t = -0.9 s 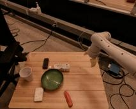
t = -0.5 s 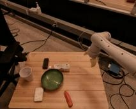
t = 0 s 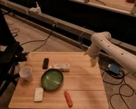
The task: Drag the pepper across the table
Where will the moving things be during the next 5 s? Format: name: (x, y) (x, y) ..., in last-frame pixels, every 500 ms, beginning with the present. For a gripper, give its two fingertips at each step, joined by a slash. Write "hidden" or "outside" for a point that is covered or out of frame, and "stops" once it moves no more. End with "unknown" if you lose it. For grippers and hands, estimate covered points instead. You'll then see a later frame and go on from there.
robot's right gripper: (92, 67)/(85, 56) (92, 67)/(85, 56) (92, 67)/(85, 56) (92, 67)/(85, 56) (89, 72)/(77, 63) (84, 83)/(71, 75) (84, 85)/(70, 76) (83, 89)/(68, 84) (78, 97)/(63, 93) (78, 102)/(63, 98) (74, 102)/(68, 99)

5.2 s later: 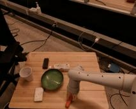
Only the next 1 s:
red pepper: (69, 100) (73, 99) (79, 96)
robot's right gripper: (73, 100)/(70, 99) (74, 98)/(73, 98) (82, 94)/(81, 94)

